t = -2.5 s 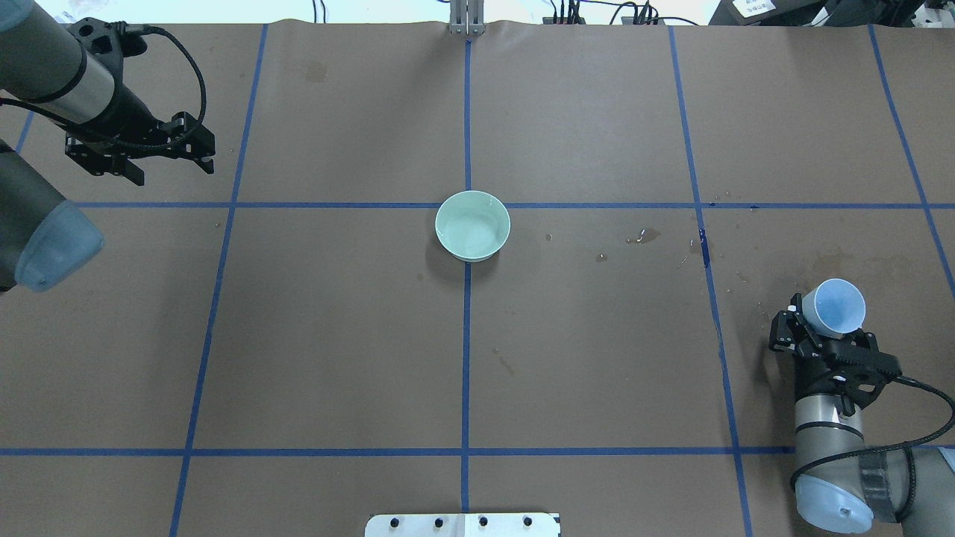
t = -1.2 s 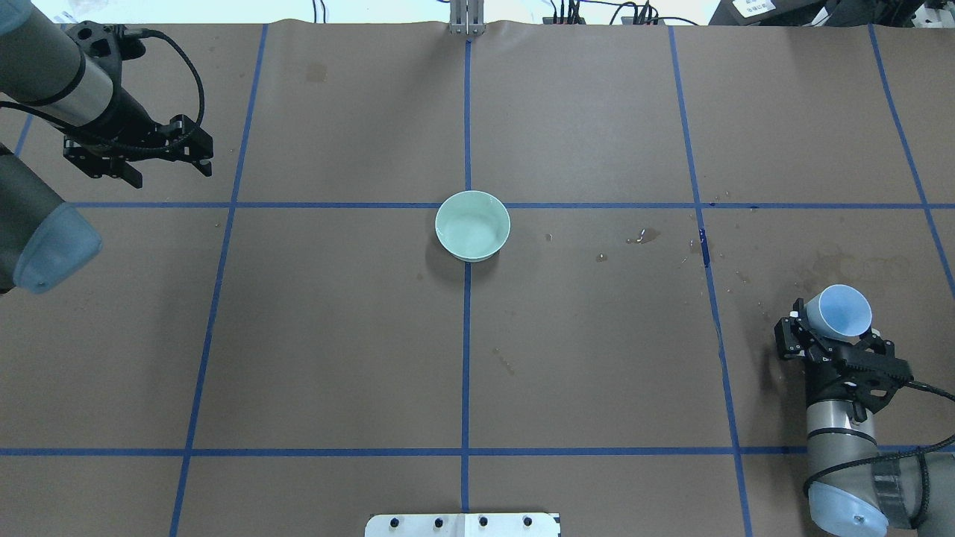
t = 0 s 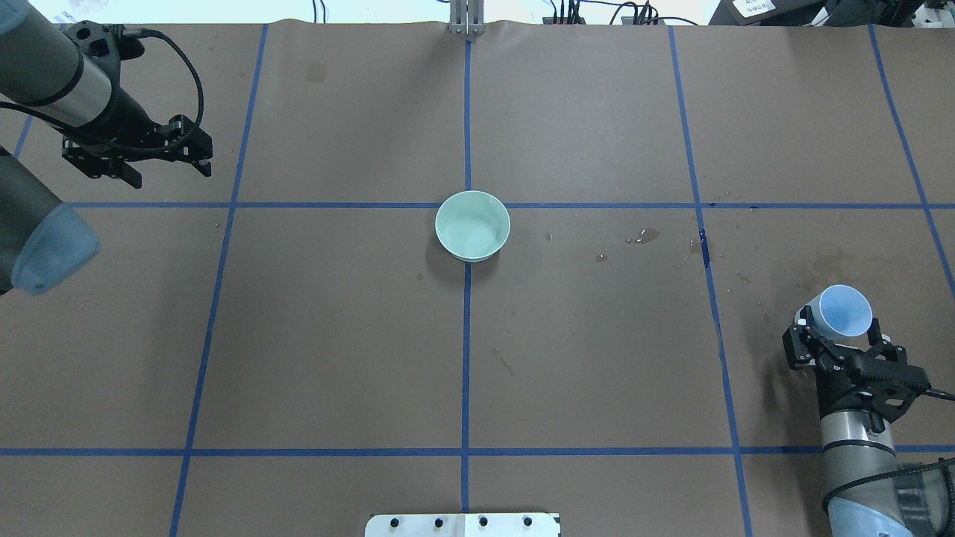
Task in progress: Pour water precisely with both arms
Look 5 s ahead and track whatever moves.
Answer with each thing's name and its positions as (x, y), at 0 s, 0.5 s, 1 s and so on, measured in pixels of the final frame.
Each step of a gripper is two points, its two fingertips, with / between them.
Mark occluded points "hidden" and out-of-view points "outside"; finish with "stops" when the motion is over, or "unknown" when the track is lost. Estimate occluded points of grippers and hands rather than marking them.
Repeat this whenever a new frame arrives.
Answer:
robot's left gripper: (142, 181)/(206, 171) (141, 182)/(205, 171) (140, 182)/(205, 171) (141, 182)/(205, 172) (141, 183)/(205, 173) (143, 183)/(207, 173) (167, 181)/(230, 171) (277, 190)/(337, 177) (361, 198)/(416, 184) (401, 214)/(453, 201) (419, 224)/(469, 213)
robot's right gripper: (807, 308)/(869, 319) (807, 306)/(871, 318) (824, 302)/(890, 313) (833, 289)/(903, 301) (847, 254)/(926, 266) (836, 215)/(919, 223) (815, 159)/(899, 159) (836, 104)/(917, 93) (871, 69)/(946, 55) (904, 70)/outside (915, 89)/outside

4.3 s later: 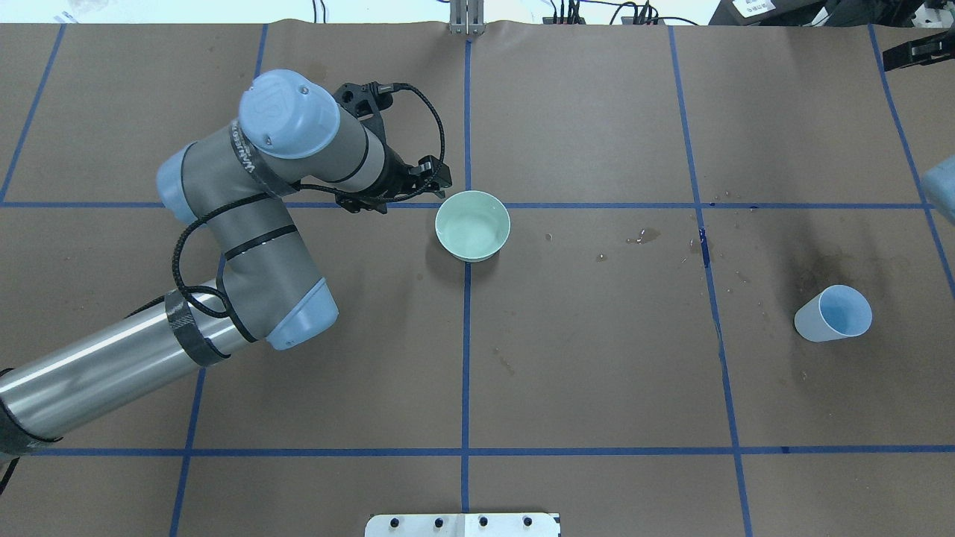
pale green bowl: (473, 225) (473, 225) (473, 225) (473, 225) (474, 222) (475, 219) (469, 208) (451, 187) (342, 187) (201, 207) (120, 240)
robot's left gripper: (386, 205)/(439, 191) (417, 222)/(468, 211) (421, 225)/(466, 215) (432, 224)/(457, 219) (430, 226)/(448, 222) (435, 225)/(443, 223) (442, 219)/(444, 219) (417, 195)/(419, 195) (311, 190)/(312, 190) (169, 206)/(170, 206) (84, 239)/(86, 239)
robot's right gripper: (895, 63)/outside (915, 80)/outside (915, 97)/outside (921, 91)/outside (919, 89)/outside (916, 87)/outside (918, 87)/outside (926, 83)/outside (932, 82)/outside (935, 82)/outside (938, 87)/outside

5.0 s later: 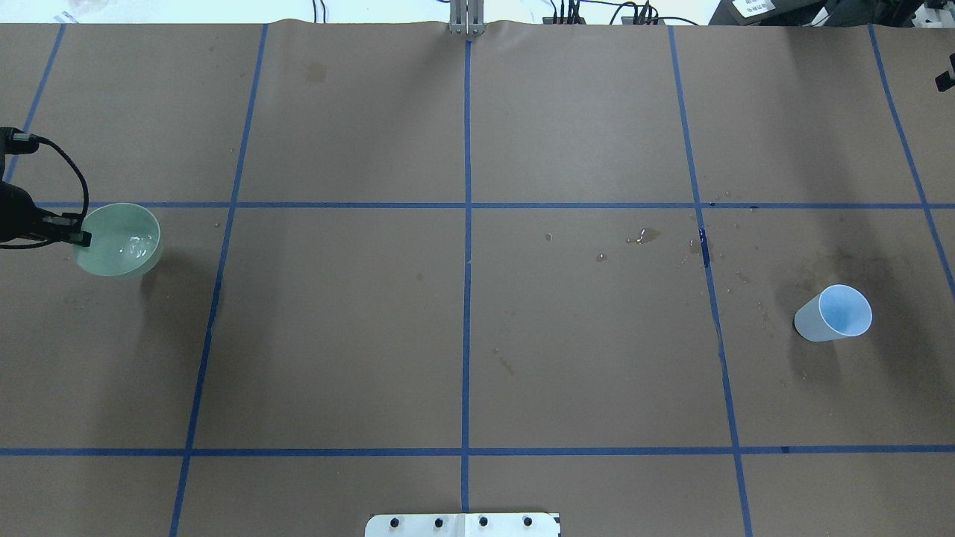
pale green bowl: (119, 240) (95, 266) (103, 268) (114, 266) stops
robot's left gripper: (84, 239)/(86, 239) (58, 265)/(59, 265) (68, 274)/(69, 274) (81, 272)/(82, 271) (80, 274)/(82, 274) (82, 273)/(83, 273) (77, 274)/(82, 273) (70, 273)/(88, 269) (22, 252)/(74, 247) outside outside
robot's right gripper: (938, 87)/outside (938, 88)/outside (940, 91)/outside (940, 93)/outside (940, 93)/outside (940, 93)/outside (940, 93)/outside (940, 93)/outside (946, 102)/outside outside outside

